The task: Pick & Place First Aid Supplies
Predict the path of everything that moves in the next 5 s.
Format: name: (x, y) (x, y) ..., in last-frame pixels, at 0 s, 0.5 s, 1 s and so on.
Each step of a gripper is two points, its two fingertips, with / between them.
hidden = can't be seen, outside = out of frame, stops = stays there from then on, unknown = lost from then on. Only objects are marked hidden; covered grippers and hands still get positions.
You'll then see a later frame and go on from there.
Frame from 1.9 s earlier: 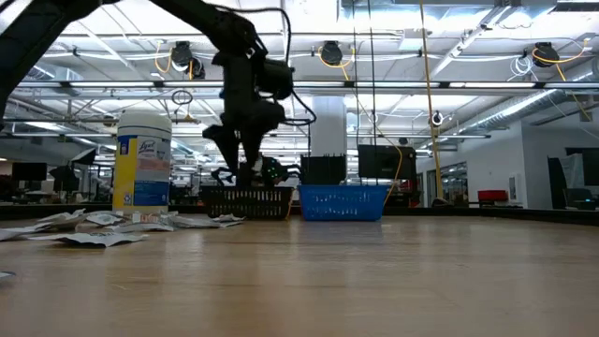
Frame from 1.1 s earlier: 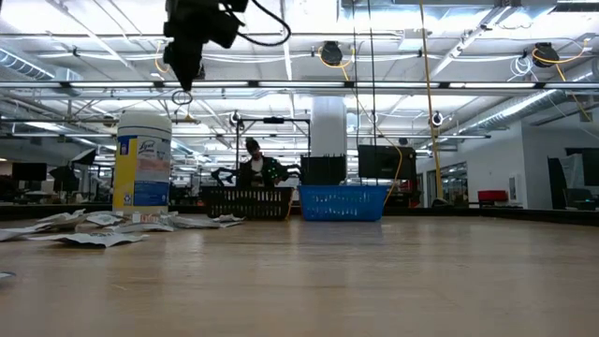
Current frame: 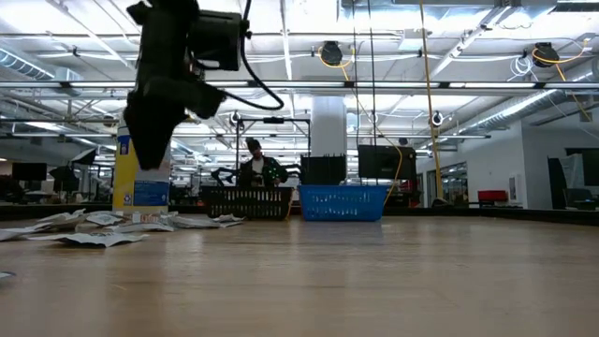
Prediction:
small white and orange packet: (147, 219) (147, 219) (150, 216) (205, 111) hidden hidden hidden hidden (349, 63) (336, 128) hidden
robot's left gripper: (139, 170)/(147, 169) (137, 223)/(142, 230) (129, 234)/(130, 234) (197, 131)/(197, 131) outside outside outside outside (260, 8)/outside (260, 3)/outside (260, 2)/outside
robot's right gripper: outside outside outside outside outside outside outside outside (345, 54)/(345, 54) (332, 137)/(332, 137) (326, 186)/(326, 186)

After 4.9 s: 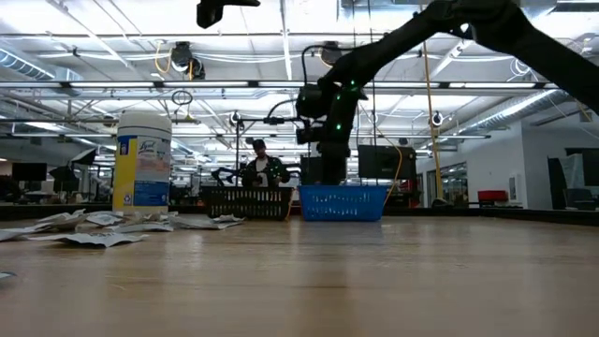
flat white packet: (140, 227) (140, 227) (140, 227) (140, 227) (140, 227) (140, 227) (139, 227) (137, 223) (167, 125) hidden hidden
large white packet: (197, 222) (197, 222) (197, 222) (197, 222) (197, 222) (197, 222) (197, 222) (197, 222) (215, 223) stops
robot's left gripper: (260, 2)/outside (259, 1)/outside (258, 2)/outside (210, 47)/(220, 26) (163, 111)/(177, 103) (115, 196)/(125, 200) (109, 230)/(118, 236) (113, 233)/(114, 234) (174, 99)/(174, 99) outside outside
robot's right gripper: (326, 181)/(326, 181) (325, 186)/(324, 183) (298, 105)/(302, 112) (310, 7)/(312, 26) outside outside outside outside outside outside outside

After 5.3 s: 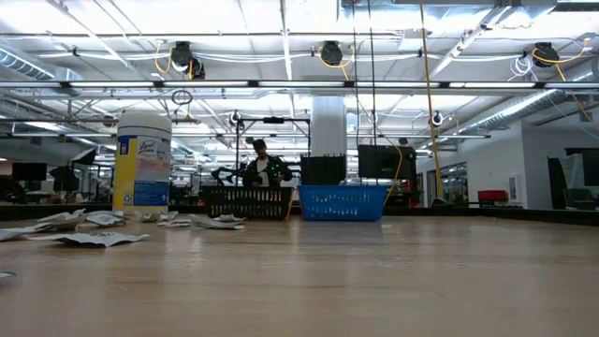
flat white packet: hidden hidden hidden (353, 63) (347, 118) hidden hidden hidden hidden hidden hidden
robot's left gripper: outside outside outside outside outside outside outside outside outside (190, 51)/(194, 34) (135, 114)/(123, 108)
robot's right gripper: outside outside outside (336, 22)/(336, 22) (331, 111)/(331, 111) (331, 187)/(331, 187) (329, 186)/(328, 185) (300, 103)/(303, 110) outside outside outside

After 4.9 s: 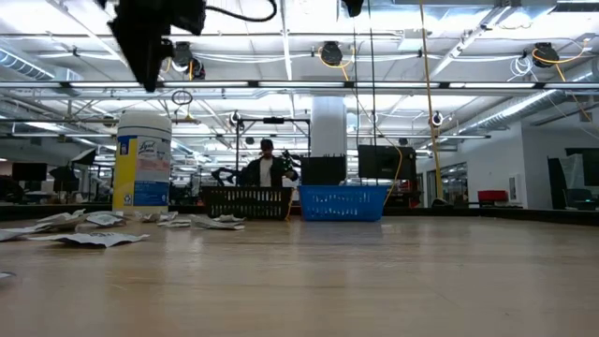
small white sachet: (109, 215) (109, 215) (107, 215) (106, 215) (134, 186) hidden hidden hidden hidden hidden hidden
robot's left gripper: (142, 93)/(135, 85) (115, 184)/(94, 185) (123, 218)/(100, 223) (110, 231)/(91, 234) (129, 208)/(129, 208) (232, 57)/(232, 57) outside outside outside outside outside

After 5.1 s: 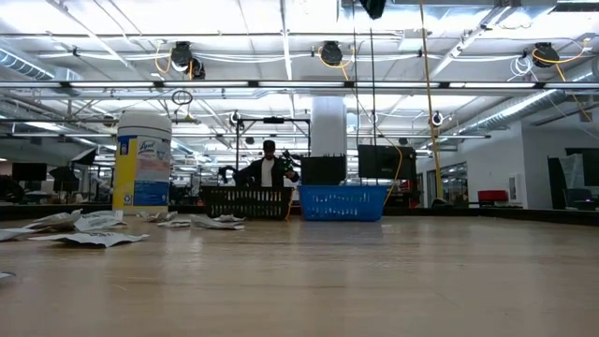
small white sachet: hidden hidden (329, 110) (330, 154) hidden hidden hidden hidden hidden hidden hidden
robot's left gripper: outside outside outside outside outside outside outside outside (182, 37)/(206, 18) (157, 112)/(183, 108) (169, 193)/(198, 192)
robot's right gripper: outside (353, 59)/(353, 59) (339, 112)/(339, 112) (337, 164)/(337, 164) (333, 183)/(332, 182) (325, 163)/(327, 161) (296, 32)/(299, 45) outside outside outside outside

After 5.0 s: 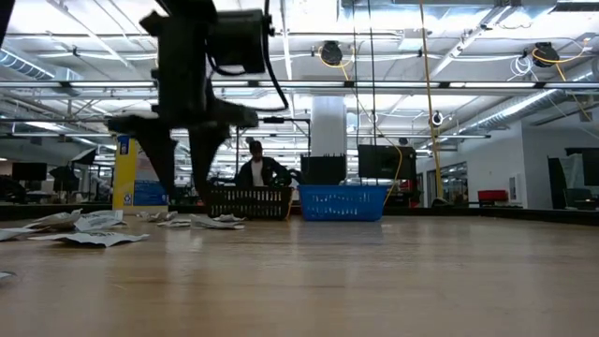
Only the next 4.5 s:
small white sachet: (175, 223) (179, 222) (197, 170) (229, 74) (255, 7) hidden hidden hidden (336, 52) (335, 100)
robot's left gripper: (169, 193)/(198, 192) (169, 231)/(192, 235) (180, 202)/(181, 202) (238, 76)/(238, 75) outside outside outside outside outside outside
robot's right gripper: outside outside outside outside outside outside outside outside (318, 3)/(318, 3) (327, 92)/(327, 92)

